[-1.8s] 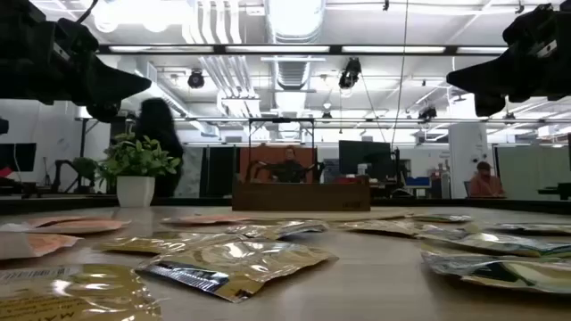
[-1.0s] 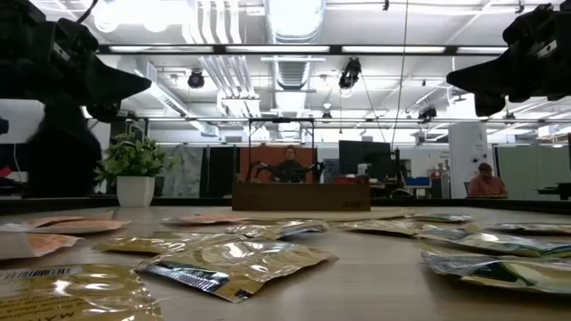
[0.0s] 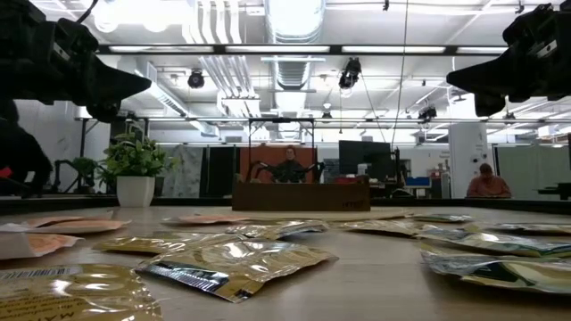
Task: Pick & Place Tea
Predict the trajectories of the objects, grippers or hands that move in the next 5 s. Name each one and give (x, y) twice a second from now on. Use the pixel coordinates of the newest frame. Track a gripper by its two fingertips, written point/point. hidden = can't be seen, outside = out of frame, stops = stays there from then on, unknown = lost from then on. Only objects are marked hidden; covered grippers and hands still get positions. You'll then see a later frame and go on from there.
robot's right gripper: (447, 79)/(447, 79) (447, 79)/(447, 79) (452, 31)/(452, 31) outside outside outside outside outside (415, 39)/(404, 47) (451, 79)/(425, 87) (473, 133)/(436, 138)

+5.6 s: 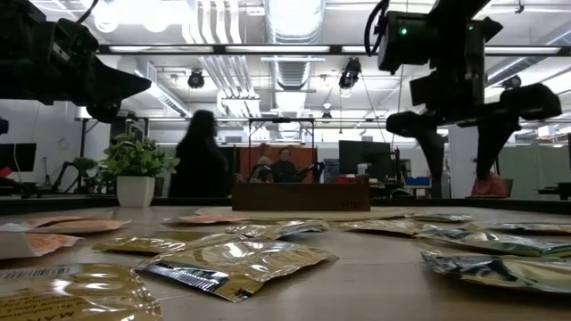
green tea packet: (439, 218) (439, 218) (439, 218) (437, 218) (438, 217) (441, 217) (441, 217) (441, 217) (442, 217) (437, 213) (407, 188)
robot's right gripper: (478, 181)/(438, 182) (465, 191)/(427, 190) (453, 187)/(430, 188) (445, 194)/(451, 198) (422, 207)/(434, 207) (431, 207)/(427, 205) (438, 209)/(427, 205) (438, 207)/(424, 204) (436, 213)/(422, 209) (443, 222)/(428, 220) (440, 222)/(438, 222)

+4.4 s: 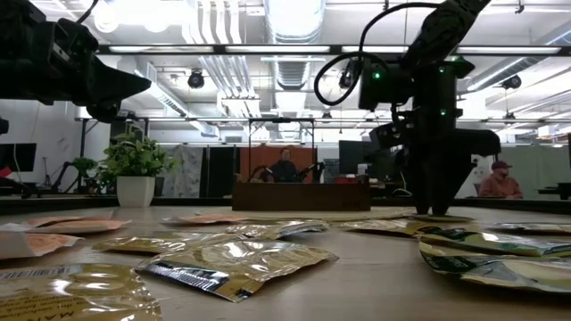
green tea packet: (443, 218) (413, 193) (383, 169) (353, 144) (347, 155) (340, 166) (339, 174) (340, 177) (340, 184) (341, 190) (341, 190)
robot's right gripper: (441, 220)/(425, 218) (441, 222)/(436, 222) (416, 198)/(416, 198) (353, 139)/(353, 139) (339, 151)/(339, 151) (337, 159)/(337, 159) (339, 167)/(339, 167) (342, 171)/(342, 171) (344, 174)/(342, 168) (338, 149)/(336, 141) (356, 124)/(355, 118)

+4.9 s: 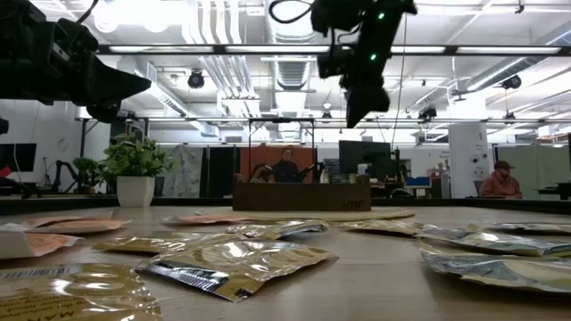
green tea packet: (532, 229) (532, 229) (532, 229) (532, 229) (532, 229) (532, 229) (532, 229) (532, 229) (531, 229) (530, 230) (500, 210)
robot's right gripper: (351, 127)/(350, 121) (388, 121)/(386, 119) (465, 142)/(457, 145) (521, 116)/(497, 129) (504, 155)/(473, 160) (510, 175)/(477, 173) (514, 194)/(473, 189) (526, 205)/(470, 200) (526, 211)/(470, 206) (534, 232)/(476, 227) (526, 231)/(503, 230)

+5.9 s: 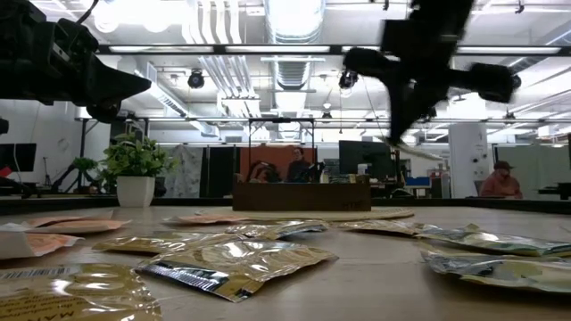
green tea packet: (410, 148) (345, 121) (334, 142) (340, 159) hidden hidden hidden hidden hidden hidden hidden
robot's right gripper: (391, 140)/(391, 140) (339, 107)/(339, 107) (333, 133)/(333, 133) (337, 148)/(337, 148) (340, 158)/(340, 158) (341, 165)/(341, 164) (345, 165)/(344, 158) (347, 100)/(346, 92) (398, 103)/(389, 99) (463, 110)/(448, 107) (541, 100)/(517, 107)

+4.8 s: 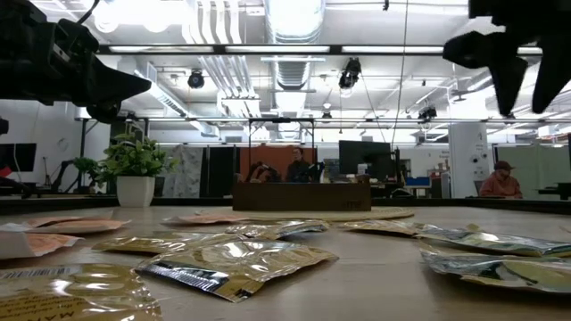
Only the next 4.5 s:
robot's right gripper: (537, 111)/(508, 114) outside outside outside outside (503, 107)/(468, 104) (493, 143)/(466, 137) (530, 126)/(503, 117) outside outside

